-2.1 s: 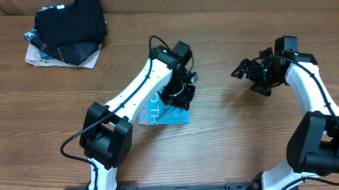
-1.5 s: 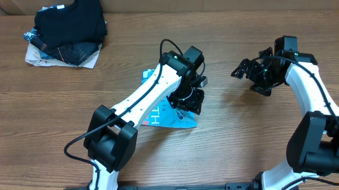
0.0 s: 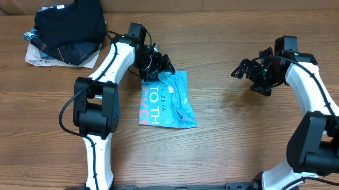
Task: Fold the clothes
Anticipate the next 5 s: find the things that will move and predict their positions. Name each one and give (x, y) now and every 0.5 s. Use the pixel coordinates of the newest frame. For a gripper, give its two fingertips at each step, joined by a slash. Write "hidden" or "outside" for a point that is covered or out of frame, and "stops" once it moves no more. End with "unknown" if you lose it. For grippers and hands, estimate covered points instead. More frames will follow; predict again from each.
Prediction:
light blue printed T-shirt: (166, 99) (166, 97) (167, 99) (167, 98) (167, 98) (167, 98) (167, 98) (167, 98) (172, 99) (174, 100) (174, 100)
robot's left gripper: (161, 78)/(175, 71) (174, 68)/(174, 68) (194, 74)/(199, 72) (168, 74)/(184, 67) (126, 81)/(148, 71) (126, 82)/(148, 73) stops
robot's right gripper: (232, 76)/(250, 87) (232, 76)/(250, 87) (232, 76)/(250, 87) (228, 80)/(246, 93) (197, 90)/(211, 96) (187, 93)/(199, 98) (184, 95)/(195, 102) (189, 100)/(191, 101) (204, 108)/(206, 109) (206, 108)/(220, 113) (188, 117)/(200, 120)

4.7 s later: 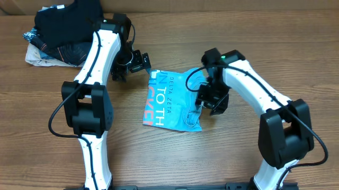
robot's left gripper: (127, 81)/(150, 72) (127, 81)/(150, 72) (127, 81)/(150, 72) (127, 81)/(150, 73) (127, 81)/(150, 74) (126, 81)/(149, 74) (126, 80)/(149, 74) (125, 81)/(149, 75) (112, 84)/(133, 72) (107, 72)/(132, 63) (123, 96)/(145, 87)
robot's right gripper: (197, 111)/(210, 115) (189, 122)/(201, 125) (210, 127)/(212, 127) (218, 118)/(231, 120) (218, 94)/(239, 99) (198, 84)/(198, 84) (194, 98)/(194, 98) (220, 100)/(225, 101) (242, 82)/(265, 93) (272, 81)/(292, 98) (272, 80)/(291, 96)

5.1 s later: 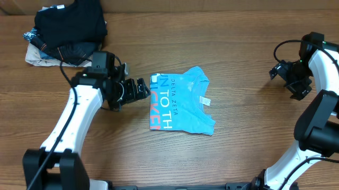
light blue printed T-shirt: (181, 102) (181, 102) (181, 102) (173, 87) (166, 71) (156, 56) (136, 42) (116, 29) (97, 19) (79, 25) (74, 26)
robot's left gripper: (127, 101)/(149, 93) (142, 101)/(159, 93) (156, 98)/(170, 92) (164, 100)/(167, 98) (156, 67)/(157, 67) (142, 45)/(143, 45) (119, 26)/(120, 26) outside (68, 2)/(69, 2) (44, 12)/(51, 11) (38, 37)/(60, 27)
robot's right gripper: (272, 80)/(291, 97) (271, 80)/(291, 97) (270, 80)/(290, 97) (270, 80)/(289, 97) (269, 81)/(289, 98) (269, 83)/(289, 100) (269, 84)/(288, 101) (268, 86)/(288, 103) (268, 88)/(288, 105) (267, 90)/(288, 107) (267, 91)/(288, 108)

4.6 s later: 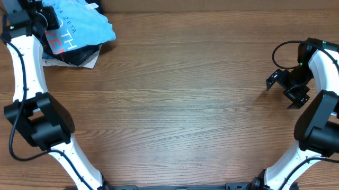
robot's left gripper: (44, 17)/(54, 15) (38, 37)/(60, 27) (32, 29)/(46, 11) (11, 44)/(13, 22) (31, 43)/(30, 22) (37, 37)/(36, 27) (27, 17)/(27, 17) (27, 33)/(33, 24) (9, 27)/(16, 15) outside (64, 18)/(64, 18)

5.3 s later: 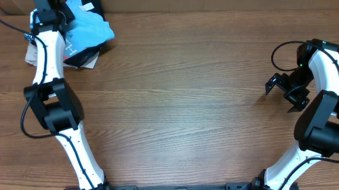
robot's left gripper: (58, 10)/(58, 10) (30, 14)/(30, 14) (42, 31)/(42, 31) outside (75, 17)/(76, 17) (56, 8)/outside (28, 0)/outside (16, 36)/(57, 22) (18, 89)/(63, 76) (32, 166)/(81, 162) (76, 158)/(116, 167)
robot's right gripper: (266, 95)/(288, 111) (265, 95)/(287, 111) (265, 95)/(287, 111) (265, 95)/(287, 111) (265, 95)/(287, 111) (263, 92)/(283, 109) (269, 75)/(292, 94) (269, 83)/(296, 99) (267, 110)/(295, 124) (265, 111)/(292, 123) (268, 106)/(295, 117)

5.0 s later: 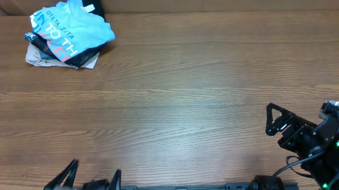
robot's left gripper: (76, 158)/(116, 167) (94, 139)/(123, 141) (95, 138)/(123, 139) (97, 144)/(125, 144) (99, 148)/(126, 147) stops
robot's right gripper: (268, 106)/(295, 117) (273, 103)/(300, 116) (272, 107)/(299, 119) (271, 108)/(298, 121) (271, 108)/(298, 121) (281, 110)/(310, 122) (271, 97)/(298, 103) (261, 99)/(286, 101) (252, 103)/(277, 102) (249, 103)/(275, 102) (246, 106)/(270, 107)

